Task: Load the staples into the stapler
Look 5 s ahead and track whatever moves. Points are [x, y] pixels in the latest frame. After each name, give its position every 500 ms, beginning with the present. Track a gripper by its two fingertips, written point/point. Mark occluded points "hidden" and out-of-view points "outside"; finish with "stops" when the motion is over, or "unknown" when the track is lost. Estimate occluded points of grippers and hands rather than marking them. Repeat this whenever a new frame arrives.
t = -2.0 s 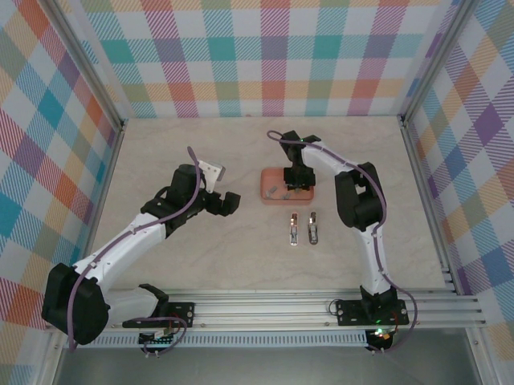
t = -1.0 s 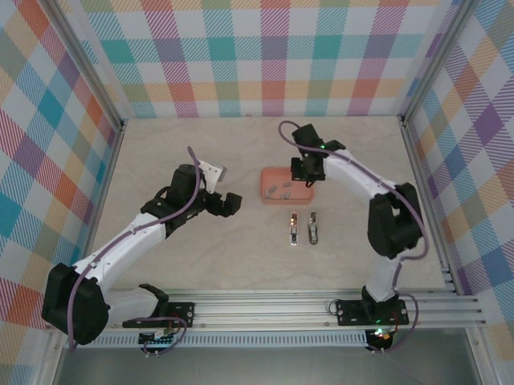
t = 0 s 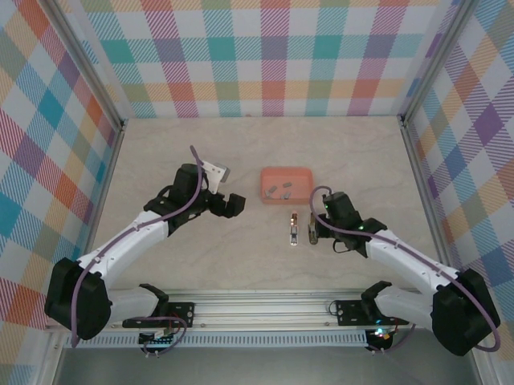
robot's right gripper: [319, 222]/[322, 222] [314, 229]/[317, 229] [312, 231]/[316, 231] stops

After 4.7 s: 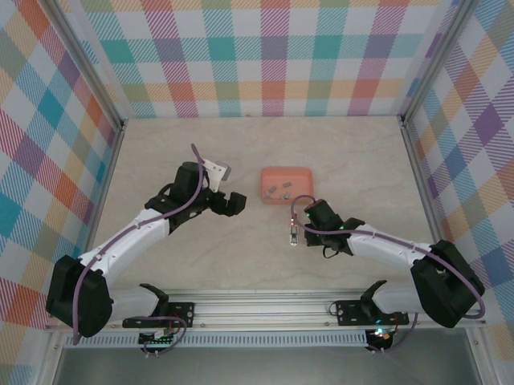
robot's right gripper: [311, 232]/[314, 232] [311, 233]/[314, 232] [311, 233]/[314, 232] [311, 233]/[315, 232] [311, 233]/[315, 232] [311, 233]/[316, 233] [311, 231]/[318, 231] [315, 221]/[323, 221] [301, 191]/[309, 190] [299, 157]/[305, 151] [292, 154]/[294, 146]

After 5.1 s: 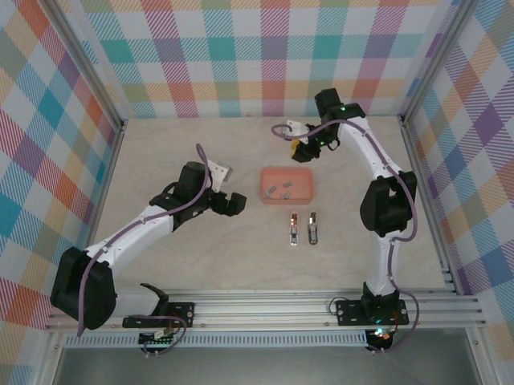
gray staple strip: [288, 184] [288, 184] [288, 184] [288, 184] [288, 184] [288, 184] [288, 184] hidden hidden [279, 217] [259, 226]
robot's left gripper: [218, 189]/[242, 199] [219, 190]/[242, 200] [219, 191]/[243, 201] [219, 191]/[243, 201] [219, 192]/[243, 202] [220, 192]/[243, 202] [220, 193]/[243, 203] [220, 193]/[244, 203] [219, 191]/[243, 201] [207, 188]/[234, 196] [202, 196]/[229, 201]
robot's right gripper: [292, 157]/[293, 149] [287, 177]/[284, 169] [287, 188]/[283, 181] [289, 190]/[285, 183] [287, 190]/[284, 183] [287, 191]/[284, 184] [286, 190]/[285, 186] [286, 188]/[285, 184] [286, 170]/[286, 165] [287, 196]/[290, 192] [279, 209]/[284, 204]

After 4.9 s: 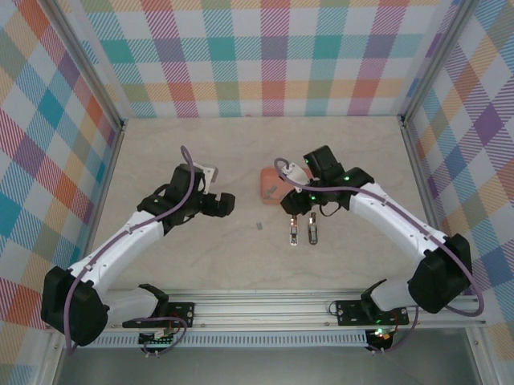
gray staple strip: [259, 226] [259, 226] [259, 226] [259, 226] [259, 226] [259, 227] hidden hidden hidden [247, 218] [247, 220]
robot's left gripper: [202, 194]/[229, 200] [195, 206]/[224, 204] [177, 224]/[202, 210] [177, 224]/[202, 210] [177, 224]/[202, 210] [177, 224]/[202, 210] [177, 213]/[204, 202] [178, 190]/[206, 187] [192, 188]/[211, 198] [223, 208]/[227, 222] [236, 213]/[235, 227]
robot's right gripper: [282, 206]/[287, 201] [261, 216]/[269, 214] [254, 228]/[264, 226] [254, 230]/[264, 227] [256, 229]/[264, 227] [257, 228]/[262, 227] [258, 226]/[263, 225] [254, 214]/[258, 213] [252, 218]/[256, 218] stops

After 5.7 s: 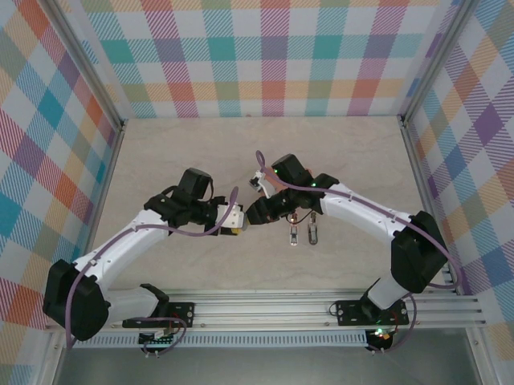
gray staple strip: [245, 223] [253, 232] [262, 245] [267, 253] [266, 250] [265, 247] stops
robot's left gripper: [243, 217]/[241, 228] [236, 216]/[236, 228] [216, 212]/[222, 224] [212, 212]/[220, 223] [212, 212]/[220, 223] [212, 212]/[220, 223] [212, 212]/[220, 223] [212, 212]/[220, 223] [210, 215]/[222, 224] stops
robot's right gripper: [246, 221]/[249, 220] [252, 226]/[255, 225] [264, 242]/[268, 242] [264, 249]/[268, 248] [263, 247]/[268, 246] [262, 244]/[267, 243] [261, 243]/[268, 242] [267, 241]/[275, 240] [261, 243]/[270, 242] stops

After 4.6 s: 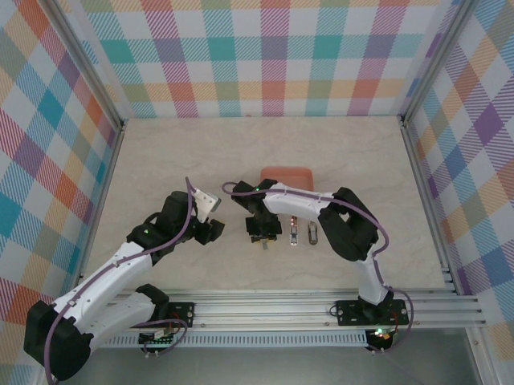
robot's left gripper: [208, 215]/[221, 224] [208, 215]/[221, 224] [207, 215]/[221, 223] [209, 200]/[226, 212] [218, 189]/[237, 201] [221, 189]/[241, 202] stops
robot's right gripper: [259, 241]/[266, 240] [260, 243]/[268, 242] [262, 243]/[267, 242] [268, 237]/[272, 237] [282, 225]/[287, 225] [293, 233]/[298, 233] stops

